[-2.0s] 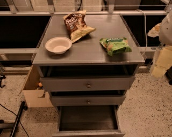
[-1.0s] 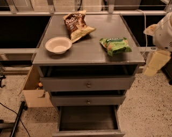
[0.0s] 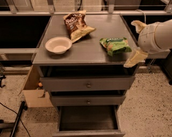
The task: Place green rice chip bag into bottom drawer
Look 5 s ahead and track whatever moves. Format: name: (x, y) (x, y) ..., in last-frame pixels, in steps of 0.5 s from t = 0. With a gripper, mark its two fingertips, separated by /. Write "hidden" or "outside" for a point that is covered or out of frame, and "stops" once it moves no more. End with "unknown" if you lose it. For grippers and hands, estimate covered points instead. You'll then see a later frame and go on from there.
green rice chip bag: (116, 46) (116, 46) (116, 46) (115, 46) (114, 45) (114, 45) (114, 45) (114, 45) (113, 43) stops
robot gripper: (132, 23)/(125, 66) (128, 23)/(122, 65) (125, 23)/(119, 64) (120, 26)/(115, 61) (112, 34)/(110, 54) (112, 34)/(111, 58) (113, 35)/(113, 60) (113, 33)/(113, 56) (112, 34)/(111, 51) (112, 37)/(112, 48) (112, 38)/(112, 46)

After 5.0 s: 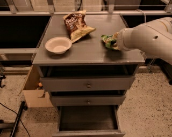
green rice chip bag: (113, 42) (116, 42) (121, 41) (132, 47) (142, 56) (141, 60) (141, 70) (135, 85) (127, 95) (121, 97) (119, 98)
robot gripper: (112, 38)/(112, 46) (116, 36)/(115, 44) (122, 34)/(122, 42) (133, 38)/(135, 48) (144, 47)/(149, 58) (143, 51)/(148, 61) (143, 60)/(148, 71) (139, 77)/(145, 88) (131, 89)/(137, 100) (125, 94)/(130, 103) (122, 96)/(127, 104)

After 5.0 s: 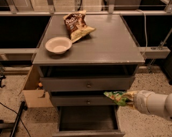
green rice chip bag: (119, 98) (118, 101) (116, 108) (113, 113) (109, 119) (106, 118) (99, 116) (96, 117) (93, 117) (93, 115) (90, 114)
robot gripper: (122, 96)/(127, 104) (120, 99)/(125, 106) (119, 106)/(123, 114) (116, 111)/(119, 118) (112, 117)/(115, 124) (109, 117)/(112, 123) (102, 115)/(105, 121) (99, 115)/(101, 121) (96, 115)/(98, 121) (95, 114)/(97, 119) (92, 112)/(94, 118)

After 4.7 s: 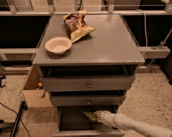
green rice chip bag: (92, 115) (89, 113) (88, 112) (87, 112) (88, 111) (89, 111) (89, 110) stops
robot gripper: (94, 113)/(96, 119) (91, 112)/(93, 117) (89, 111)/(92, 116) (88, 111)/(91, 116) (88, 110)/(91, 115) (89, 110)/(91, 114) (90, 109)/(92, 114) (92, 109)/(93, 114) (92, 109)/(93, 114) (92, 109)/(94, 114) (91, 108)/(94, 116)

